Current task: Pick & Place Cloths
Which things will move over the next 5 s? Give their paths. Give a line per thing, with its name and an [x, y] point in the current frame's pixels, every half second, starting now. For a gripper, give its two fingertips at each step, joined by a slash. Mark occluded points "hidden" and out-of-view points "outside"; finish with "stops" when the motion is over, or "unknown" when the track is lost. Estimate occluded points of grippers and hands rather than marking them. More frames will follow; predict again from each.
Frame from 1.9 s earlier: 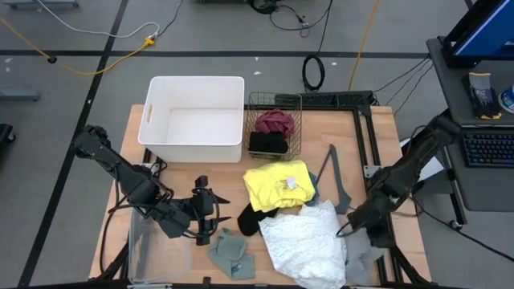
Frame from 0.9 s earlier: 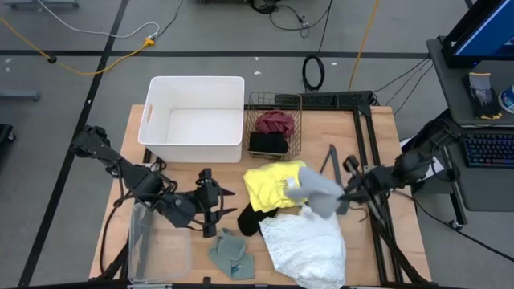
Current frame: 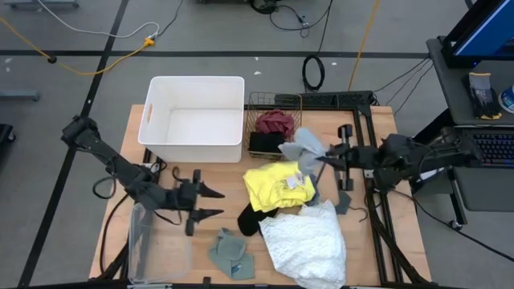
light gray cloth: [304, 151] [284, 128] [275, 114] stops
robot's left gripper: [224, 198]/[223, 211] [206, 189]/[204, 202] [197, 185]/[193, 198] [197, 185]/[193, 198] [197, 185]/[193, 198] [197, 186]/[193, 199] [194, 196]/[188, 209] [194, 197]/[187, 210] [194, 198]/[187, 210] [194, 197]/[187, 210] [189, 189]/[180, 204]
robot's right gripper: [317, 156]/[317, 156] [292, 132]/[292, 132] [279, 114]/[279, 114] [273, 109]/[273, 109] [274, 120]/[274, 120] [274, 122]/[275, 121] [276, 133]/[280, 127] [278, 154]/[279, 146] [291, 200]/[290, 195] [299, 215]/[299, 215] [298, 213]/[298, 213]

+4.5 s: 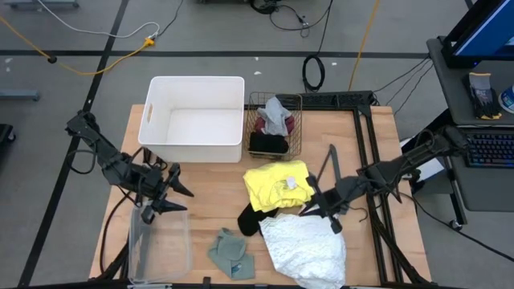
robot's left gripper: [194, 197]/[187, 210] [189, 189]/[180, 204] [222, 216]/[219, 229] [241, 230]/[241, 242] [246, 236]/[249, 246] [246, 239]/[247, 251] [245, 235]/[248, 246] [227, 230]/[232, 240] [222, 230]/[225, 242] [225, 232]/[227, 243] [224, 237]/[225, 243]
robot's right gripper: [299, 215]/[299, 215] [298, 213]/[298, 213] [303, 208]/[303, 208] [327, 200]/[327, 200] [333, 199]/[333, 199] [338, 198]/[337, 198] [338, 192]/[338, 192] stops

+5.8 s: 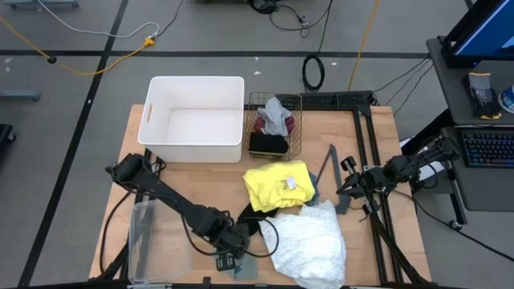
gray-green cloth: [239, 258] [226, 241] [214, 224] [182, 223] [167, 240] [162, 246] stops
robot's left gripper: [230, 244]/[230, 244] [232, 227]/[232, 228] [208, 215]/[208, 215] [179, 216]/[179, 216] [161, 236]/[161, 236] [156, 248]/[156, 248] [155, 242]/[155, 243] [158, 237]/[158, 237] [159, 236]/[160, 237] [158, 235]/[162, 241] [143, 242]/[152, 254]

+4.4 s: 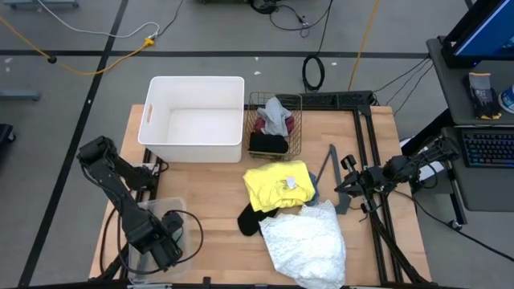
black sock: [255, 218] [255, 218] [255, 218] [255, 218] [255, 218] [255, 218] [255, 218] [256, 218] [256, 218] [255, 219] [250, 230]
robot's left gripper: [159, 236]/[161, 240] [143, 242]/[151, 255] [166, 226]/[175, 237] [222, 212]/[226, 227] [246, 209]/[250, 223] [245, 208]/[250, 221] [247, 207]/[253, 219] [248, 213]/[254, 224] [245, 213]/[251, 223] [246, 224]/[246, 225] [244, 213]/[244, 213]

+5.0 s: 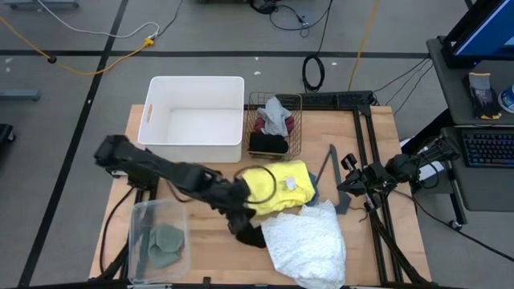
black sock: [250, 230] [244, 197] [250, 189] [217, 188] [187, 187] [168, 201] [160, 220] [158, 232] [156, 245] [157, 240] [162, 238]
robot's left gripper: [244, 213]/[244, 213] [242, 188]/[242, 188] [249, 182]/[249, 182] [212, 177]/[212, 177] [175, 176]/[175, 176] [155, 192]/[155, 192] [140, 230]/[140, 230] [127, 263]/[127, 263] [126, 246]/[126, 246] [135, 240]/[135, 240] [153, 240]/[153, 240]
robot's right gripper: [339, 187]/[339, 187] [340, 187]/[340, 187] [332, 186]/[332, 186] [325, 191]/[325, 191] stops

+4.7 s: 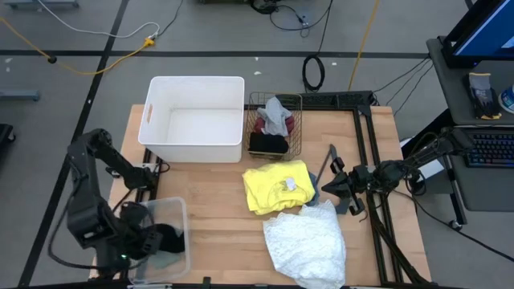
robot's left gripper: [142, 240]/[142, 240] [158, 240]/[158, 240] [160, 243]/[160, 243] [158, 242]/[162, 243] [153, 235]/[169, 240] [201, 219]/[210, 227] [243, 200]/[248, 217] [262, 186]/[267, 204] [267, 175]/[273, 193] stops
robot's right gripper: [323, 188]/[323, 188] [323, 188]/[323, 188] [323, 189]/[323, 189] [323, 188]/[323, 188] [323, 188]/[323, 188] [323, 188]/[323, 188] [323, 189]/[323, 189] [323, 189]/[323, 189] [315, 193]/[315, 193] [319, 185]/[319, 185] [316, 180]/[319, 173]

